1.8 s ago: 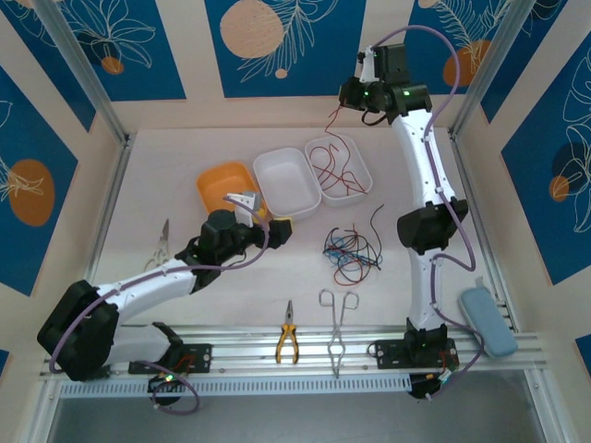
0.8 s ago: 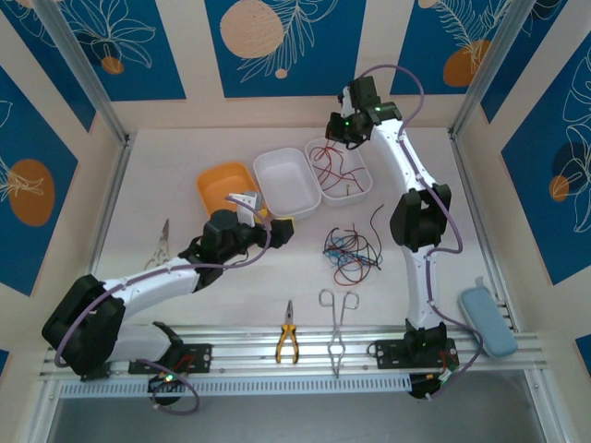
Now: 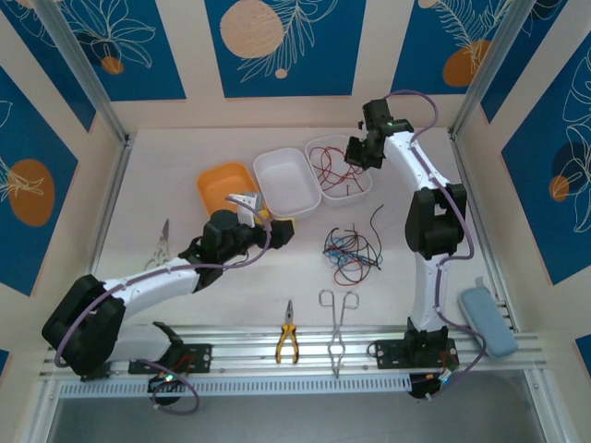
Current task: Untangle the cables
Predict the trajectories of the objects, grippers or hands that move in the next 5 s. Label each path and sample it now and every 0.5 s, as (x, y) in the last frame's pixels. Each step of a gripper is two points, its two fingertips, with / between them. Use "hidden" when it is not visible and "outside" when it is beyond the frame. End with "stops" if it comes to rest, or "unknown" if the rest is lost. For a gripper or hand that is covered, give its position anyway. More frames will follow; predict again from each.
robot's right gripper: (353, 163)/(353, 163) (349, 180)/(349, 180) (340, 184)/(341, 184) (339, 168)/(356, 171) (368, 168)/(382, 173) (365, 175)/(376, 179) (368, 176)/(373, 177) (367, 176)/(373, 178) (370, 177)/(372, 178) (366, 178)/(366, 178) (351, 173)/(351, 173)

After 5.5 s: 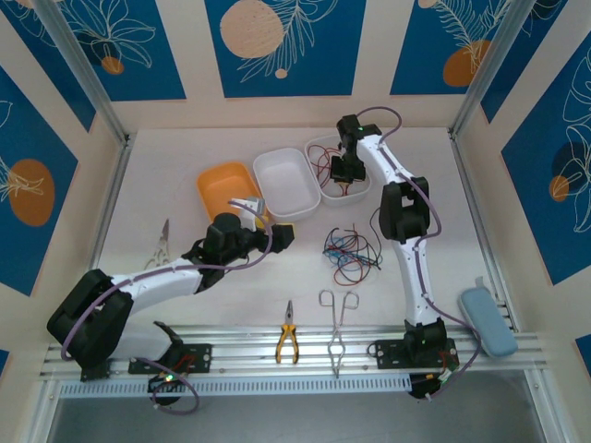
red cable: (351, 258) (351, 258) (351, 258) (351, 258) (351, 258) (351, 256) (350, 252) (351, 242) (354, 225) (361, 203) (374, 175)
black cable: (361, 240) (361, 240) (361, 240) (361, 240) (361, 240) (361, 240) (360, 239) (359, 238) (356, 236) (353, 234) (351, 233)
robot's left gripper: (267, 219)/(291, 225) (267, 219)/(291, 225) (267, 218)/(292, 224) (272, 219)/(296, 225) (276, 220)/(298, 225) (276, 221)/(299, 226) (303, 224)/(324, 236) (319, 236)/(334, 245) (327, 241)/(332, 243) stops
robot's right gripper: (341, 183)/(341, 183) (338, 177)/(349, 178) (350, 176)/(365, 178) (360, 215)/(373, 218) (350, 221)/(360, 223) (354, 222)/(354, 223) (353, 206)/(353, 206) (348, 186)/(348, 186) (365, 152)/(365, 152) (392, 111)/(392, 111) (423, 54)/(424, 54)

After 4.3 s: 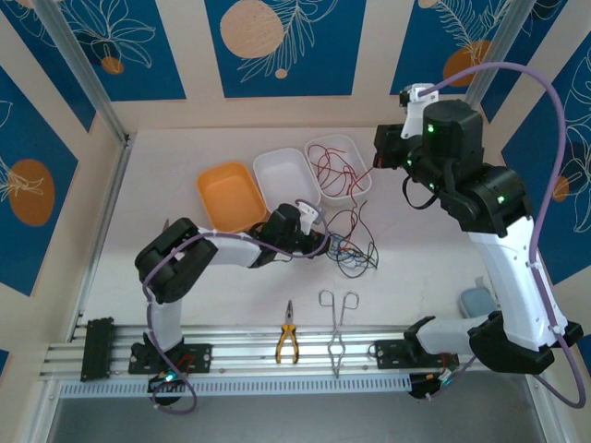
red cable: (356, 214) (369, 186) (382, 159) (377, 152) (364, 150) (347, 151) (342, 164) (340, 170) (340, 172) stops
robot's left gripper: (328, 241)/(332, 243) (329, 242)/(330, 243) (326, 246)/(328, 247) (311, 230)/(330, 241) (286, 220)/(311, 234) (274, 220)/(301, 233) (273, 222)/(301, 235) (272, 224)/(299, 236) stops
robot's right gripper: (383, 129)/(383, 129) (409, 81)/(409, 81) (434, 31)/(434, 31) (409, 38)/(409, 38) (384, 41)/(384, 41) (364, 63)/(364, 63) (355, 103)/(355, 103) (344, 123)/(344, 123) (338, 139)/(338, 139) (338, 166)/(338, 166) (334, 164)/(345, 164)

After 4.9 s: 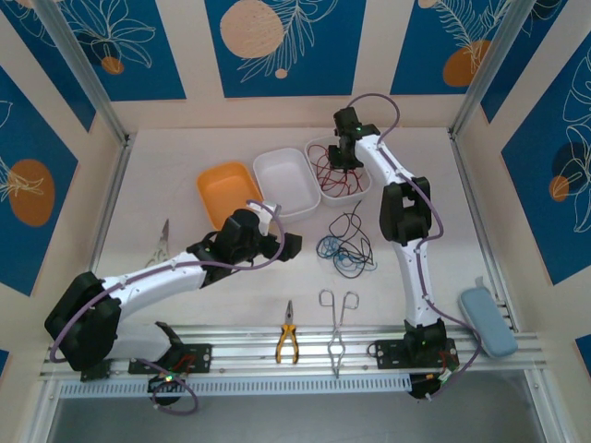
black cable: (349, 233) (349, 233) (349, 233) (349, 233) (349, 233) (347, 228) (346, 224) (344, 230) (332, 225) (295, 222) (249, 230)
black cable: (348, 252) (348, 252) (348, 252) (348, 252) (348, 252) (356, 247) (363, 242) (381, 227) (380, 209) (381, 221) (386, 236)
black cable: (349, 255) (349, 255) (349, 255) (349, 255) (349, 255) (351, 249) (353, 243) (370, 235) (364, 221) (349, 230) (352, 239)
blue cable: (344, 254) (344, 254) (344, 254) (344, 254) (344, 254) (344, 251) (345, 248) (370, 249) (359, 244) (341, 249) (337, 250)
robot's left gripper: (270, 227)/(298, 237) (273, 224)/(301, 234) (293, 218)/(317, 226) (321, 215)/(339, 223) (335, 214)/(351, 223) (348, 223)/(348, 224) (335, 212)/(336, 213) (311, 222)/(312, 223) (290, 219)/(290, 219) (238, 210)/(238, 211) (211, 196)/(212, 197)
robot's right gripper: (337, 166)/(343, 166) (336, 142)/(351, 142) (371, 185)/(388, 189) (373, 231)/(386, 238) (362, 245)/(376, 251) (377, 248)/(378, 248) (401, 229)/(401, 229) (416, 198)/(416, 198) (414, 178)/(414, 178) (427, 204)/(427, 204) (431, 222)/(431, 222)

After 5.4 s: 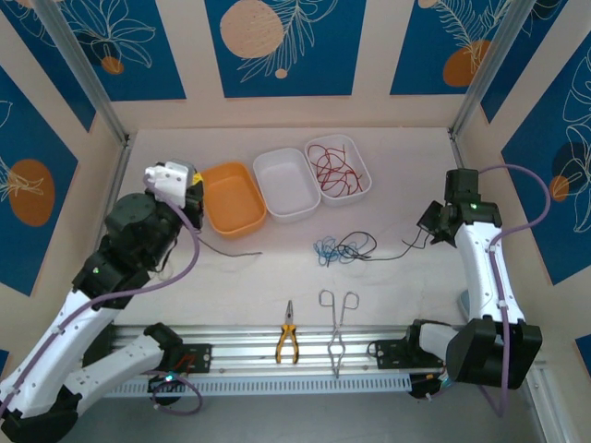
black cable: (212, 236) (225, 196) (248, 176) (251, 155) (266, 169) (278, 178) (282, 181) stops
black cable: (390, 248) (387, 247) (382, 246) (380, 246) (375, 246) (371, 246) (369, 245) stops
robot's left gripper: (196, 175)/(197, 175) (202, 130)/(203, 131) (245, 85)/(246, 86) (247, 79)/(248, 79) (284, 108)/(284, 108) (316, 110)/(317, 110) (326, 130)/(327, 131) (311, 162)/(311, 162) (305, 173)/(305, 174) (301, 193)/(305, 195) (305, 181)/(319, 187)
robot's right gripper: (435, 228)/(435, 228) (430, 225)/(430, 225) (421, 223)/(421, 223) (416, 222)/(416, 222) (408, 222)/(408, 222) (402, 223)/(402, 223) (399, 224)/(399, 224) (396, 224)/(396, 224) stops

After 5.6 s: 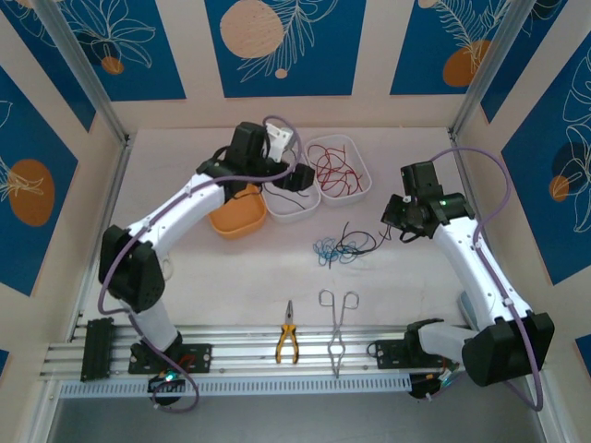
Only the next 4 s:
black cable: (365, 240) (363, 220) (364, 202) (366, 186) (349, 156) (319, 160) (299, 168) (296, 181) (293, 189)
robot's left gripper: (288, 165)/(313, 176) (317, 207)/(333, 229) (337, 224)/(345, 240) (352, 230)/(355, 234) (319, 222)/(336, 242) (263, 203)/(293, 219) (224, 207)/(258, 213) (220, 210)/(253, 212) (224, 215)/(257, 216)
robot's right gripper: (396, 218)/(396, 218) (386, 195)/(386, 195) (383, 190)/(383, 190) (383, 167)/(383, 167) (381, 140)/(381, 140) (334, 126)/(334, 126) (310, 141)/(310, 141) (300, 164)/(300, 164) (294, 183)/(294, 183)

